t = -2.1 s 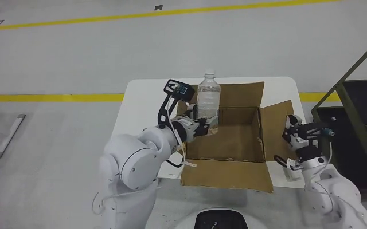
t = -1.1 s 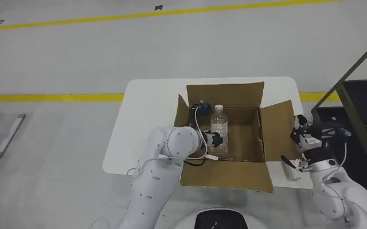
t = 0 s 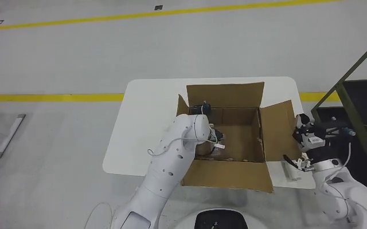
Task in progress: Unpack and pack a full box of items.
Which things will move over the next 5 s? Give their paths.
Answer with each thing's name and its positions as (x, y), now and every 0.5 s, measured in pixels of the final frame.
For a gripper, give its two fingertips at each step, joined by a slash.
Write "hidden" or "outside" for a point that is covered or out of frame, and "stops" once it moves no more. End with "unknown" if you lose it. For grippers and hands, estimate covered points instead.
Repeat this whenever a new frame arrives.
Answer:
small white spray bottle: (291, 168) (291, 168) (291, 168) (291, 168) (291, 168) (291, 168) (291, 168) (289, 168) (280, 163) (260, 152) (239, 140)
robot's left gripper: (197, 138)/(227, 138) (197, 125)/(232, 132) (198, 122)/(234, 131) (191, 117)/(227, 125) (192, 118)/(227, 127) (192, 118)/(227, 127) (192, 118)/(227, 127) (192, 118)/(227, 127) (192, 118)/(227, 127) (178, 113)/(216, 120) (150, 118)/(187, 118)
robot's right gripper: (296, 114)/(296, 114) (342, 108)/(342, 108) (349, 124)/(349, 124) (307, 168)/(308, 167) (293, 177)/(320, 165) (279, 167)/(311, 157) (274, 169)/(300, 160) (276, 169)/(291, 164) (284, 161)/(293, 160) (318, 121)/(324, 121) (245, 134)/(251, 131)

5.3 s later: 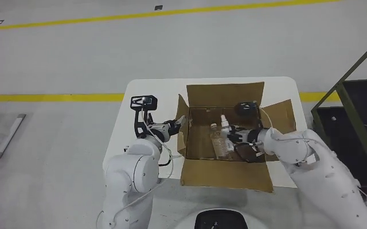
small white spray bottle: (227, 133) (219, 136) (211, 139) (203, 142) stops
round metal flange: hidden hidden hidden (300, 161) (300, 161) (300, 161) (300, 161) (299, 160) (283, 134) (260, 117) (237, 128)
robot's right gripper: (220, 134)/(227, 132) (203, 136)/(216, 133) (221, 120)/(233, 117) (344, 130)/outside (309, 167)/(343, 153) (298, 163)/(313, 156) (296, 163)/(310, 157) (299, 160)/(303, 159) (326, 109)/(330, 109) (257, 123)/(260, 120) (235, 131)/(239, 129)

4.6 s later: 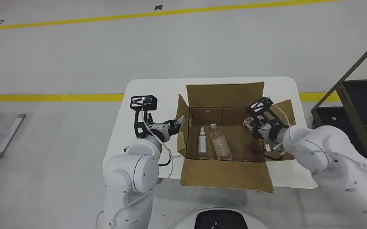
round metal flange: (249, 123) (234, 129) (232, 137) stops
robot's left gripper: (149, 119)/(187, 118) (149, 119)/(187, 118) (149, 119)/(187, 118) (149, 119)/(187, 118) (149, 119)/(187, 118) (148, 123)/(184, 123) (176, 125)/(178, 125) (192, 122)/(214, 128) (205, 131)/(236, 142) (204, 130)/(234, 141) (201, 129)/(232, 139)
robot's right gripper: (248, 126)/(252, 124) (233, 132)/(238, 129) (229, 114)/(240, 107) (344, 109)/(345, 109) (277, 125)/(277, 125) (248, 143)/(248, 143) (271, 114)/(271, 114) (280, 112)/(280, 112) (281, 110)/(281, 110) (284, 72)/(284, 72) (257, 78)/(257, 78)

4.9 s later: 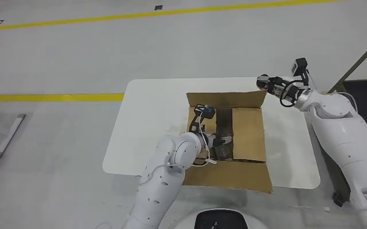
robot's left gripper: (202, 130)/(233, 140) (194, 129)/(225, 140) (166, 135)/(198, 151) (142, 160)/(175, 168) (166, 157)/(197, 172) (167, 140)/(200, 148) (162, 138)/(194, 141) (157, 139)/(190, 141) (152, 146)/(183, 147) (165, 140)/(193, 146) (164, 137)/(193, 143)
robot's right gripper: (257, 77)/(257, 77) (250, 101)/(250, 101) (242, 113)/(242, 113) (241, 114)/(241, 114) (239, 115)/(239, 115) (250, 97)/(250, 97) (234, 114)/(234, 114) (228, 118)/(228, 118) (228, 117)/(228, 117) (227, 119)/(227, 118) (227, 120)/(227, 120)

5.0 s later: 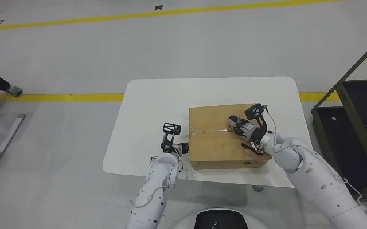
robot's left gripper: (164, 137)/(193, 143) (165, 125)/(196, 131) (161, 119)/(193, 124) (178, 101)/(211, 115) (223, 94)/(248, 120) (253, 96)/(275, 128) (184, 95)/(218, 110) (134, 131)/(171, 133) stops
robot's right gripper: (227, 120)/(227, 120) (227, 120)/(227, 120) (226, 120)/(227, 119) (237, 110)/(237, 110) (287, 97)/(287, 97) (308, 99)/(308, 99) (293, 91)/(293, 91) (230, 113)/(230, 113) (194, 126)/(195, 126) (208, 119)/(208, 119) (227, 117)/(227, 117)

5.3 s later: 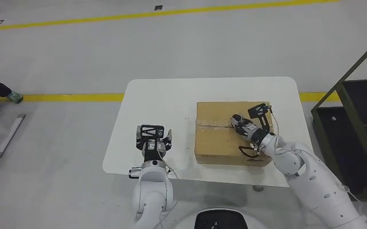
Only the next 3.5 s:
robot's left gripper: (136, 129)/(173, 132) (138, 127)/(175, 130) (139, 126)/(176, 129) (134, 128)/(171, 130) (126, 133)/(164, 132) (132, 128)/(169, 130) (137, 126)/(175, 129) (154, 121)/(196, 127)
robot's right gripper: (230, 118)/(230, 118) (241, 121)/(241, 121) (259, 116)/(260, 116) (231, 113)/(231, 113) (216, 119)/(216, 119) (251, 117)/(252, 117) (264, 113)/(264, 113) (309, 105)/(309, 105)

